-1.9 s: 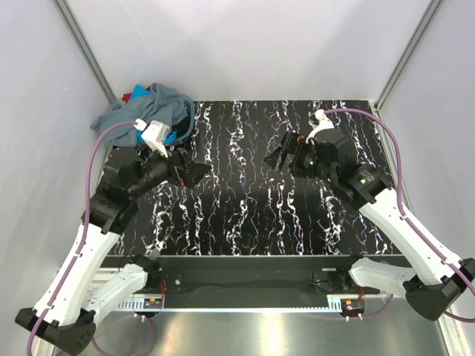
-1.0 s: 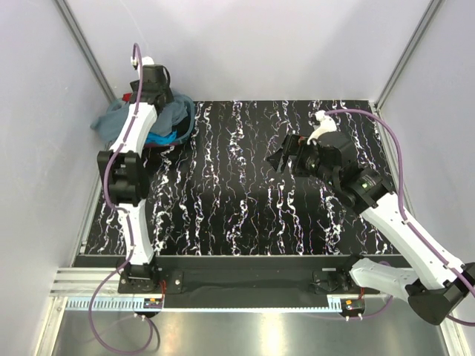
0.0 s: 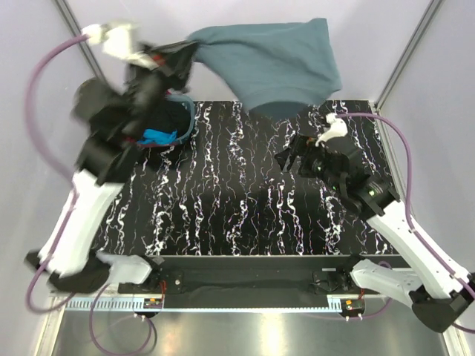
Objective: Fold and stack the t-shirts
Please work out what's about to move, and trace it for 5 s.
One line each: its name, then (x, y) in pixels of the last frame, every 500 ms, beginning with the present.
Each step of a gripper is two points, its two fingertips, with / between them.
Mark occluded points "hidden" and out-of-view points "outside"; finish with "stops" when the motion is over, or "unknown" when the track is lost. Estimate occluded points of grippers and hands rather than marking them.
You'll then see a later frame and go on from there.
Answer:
grey-blue t-shirt: (276, 65) (311, 145) (313, 186) (298, 199) (295, 194) (285, 185) (283, 182) (283, 182) (269, 166) stops
robot's left gripper: (201, 43)/(201, 43) (214, 158)/(233, 158) (213, 171)/(233, 172) (258, 202)/(275, 205) (256, 190)/(262, 191) (228, 151)/(243, 149) (244, 212)/(262, 215) (264, 217)/(265, 217) (236, 163)/(236, 163) (238, 168)/(238, 168) (238, 168)/(238, 168)
robot's right gripper: (277, 156)/(300, 159) (295, 174)/(318, 180) (285, 178)/(308, 183) (292, 191)/(316, 195) (304, 191)/(328, 197) (299, 193)/(319, 199) (292, 203)/(308, 208) (295, 206)/(311, 212) (279, 210)/(294, 213) (257, 208)/(269, 210) (245, 215)/(256, 216)

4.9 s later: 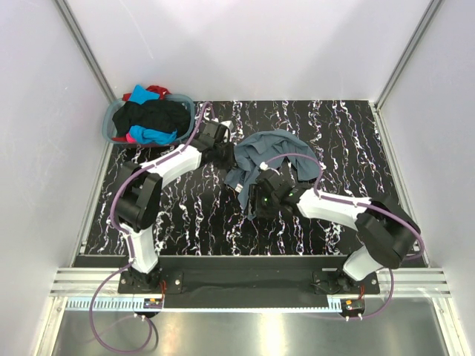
grey-blue t-shirt: (269, 165) (269, 165) (269, 167) (262, 175) (274, 162) (296, 145) (278, 178) (281, 180) (281, 181) (269, 162) (263, 152)
robot's left gripper: (237, 168)/(237, 168) (238, 168)/(238, 168) (227, 132)/(227, 132) (210, 108)/(210, 108) (262, 94)/(262, 94) (238, 86)/(238, 86) (225, 126)/(236, 124) (242, 170)/(251, 171) (236, 193)/(243, 193) (230, 139)/(237, 138) (211, 151)/(222, 149)
robot's right gripper: (245, 214)/(256, 215) (248, 216)/(249, 216) (273, 171)/(273, 171) (311, 162)/(311, 162) (332, 132)/(332, 132) (342, 152)/(342, 152) (292, 206)/(292, 206) (291, 186)/(298, 190) (302, 179)/(312, 184) (304, 185)/(314, 190) (264, 199)/(273, 203)

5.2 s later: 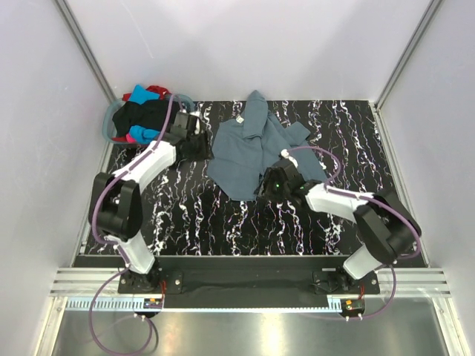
grey-blue t-shirt: (263, 152) (263, 152) (264, 152) (265, 153) (267, 154) (273, 156) (274, 156) (273, 156) (268, 163) (265, 168) (264, 168)
robot's left gripper: (205, 159)/(214, 158) (202, 179)/(209, 177) (209, 174)/(209, 174) (215, 156)/(215, 156) (208, 184)/(219, 181) (224, 182)/(234, 179) (238, 183)/(245, 178) (244, 179)/(245, 178) (234, 175)/(234, 175) (223, 170)/(223, 170) (197, 162)/(208, 161)
robot's right gripper: (255, 193)/(264, 196) (250, 190)/(257, 193) (251, 191)/(253, 192) (257, 177)/(257, 177) (258, 177)/(258, 177) (252, 144)/(252, 144) (268, 138)/(276, 141) (280, 149)/(289, 152) (283, 167)/(292, 170) (282, 166)/(291, 169) (280, 168)/(288, 172)

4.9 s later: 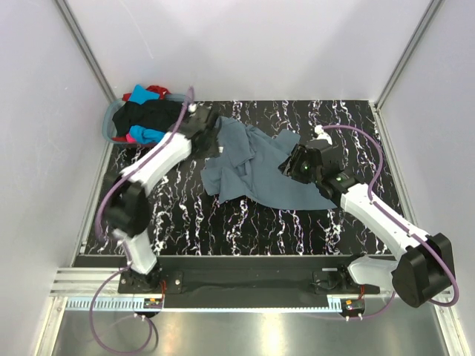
grey-blue t-shirt: (264, 168) (264, 168) (264, 168) (264, 168) (264, 168) (266, 168) (266, 168) (264, 163) (263, 190) (279, 216) (285, 145)
robot's left gripper: (203, 158)/(214, 156) (199, 193)/(208, 191) (206, 188)/(212, 185) (207, 188)/(209, 188) (205, 185)/(205, 185) (190, 162)/(190, 162) (191, 167)/(191, 167) (190, 157)/(190, 157) (147, 134)/(147, 134) (176, 106)/(176, 106) (198, 35)/(198, 35)
robot's right gripper: (280, 168)/(289, 172) (278, 168)/(287, 172) (278, 169)/(287, 173) (278, 170)/(287, 173) (289, 171)/(302, 180) (343, 194)/(349, 205) (343, 201)/(347, 210) (351, 191)/(351, 191) (445, 153)/(445, 153) (404, 128)/(404, 128) (391, 52)/(391, 52)

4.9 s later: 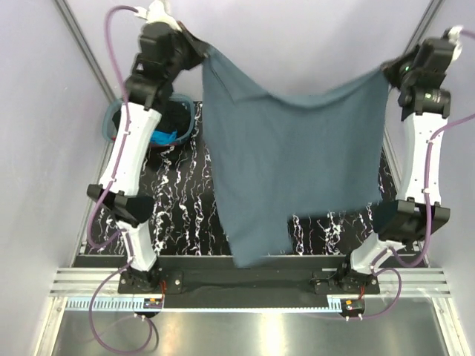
grey-blue t-shirt: (288, 154) (269, 85) (270, 147) (273, 164) (273, 163) (275, 156) (276, 152) stops
robot's left gripper: (206, 44)/(206, 44) (169, 67)/(169, 67) (204, 182)/(204, 182) (210, 206)/(210, 206) (206, 193)/(206, 193) (203, 164)/(203, 164) (201, 151)/(201, 151) (199, 145)/(199, 145) (200, 146)/(200, 146) (201, 144)/(201, 144) (202, 139)/(202, 139)
robot's right gripper: (385, 64)/(385, 64) (402, 71)/(402, 71) (366, 178)/(366, 178) (362, 198)/(362, 198) (367, 193)/(367, 193) (361, 173)/(361, 173) (360, 170)/(360, 170) (361, 166)/(361, 166) stops

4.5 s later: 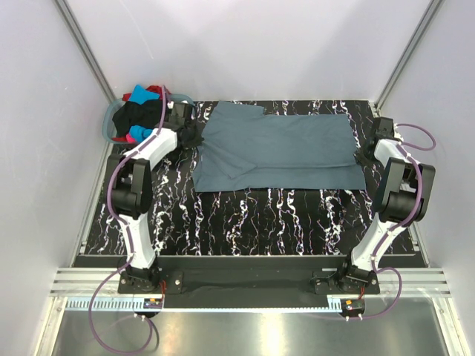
robot's left gripper: (201, 144)/(201, 144) (202, 139)/(202, 139) (207, 134)/(207, 134) (204, 132)/(211, 130) (227, 178)/(233, 178) (208, 185)/(215, 184) (208, 162)/(219, 159) (229, 173)/(237, 169) (231, 179)/(236, 176) (233, 172)/(237, 170) (235, 173)/(235, 173)
robot's right gripper: (358, 163)/(358, 163) (357, 166)/(357, 166) (357, 165)/(357, 165) (360, 151)/(362, 154) (344, 171)/(346, 173) (352, 181)/(353, 182) (357, 178)/(359, 180) (352, 172)/(354, 175) stops

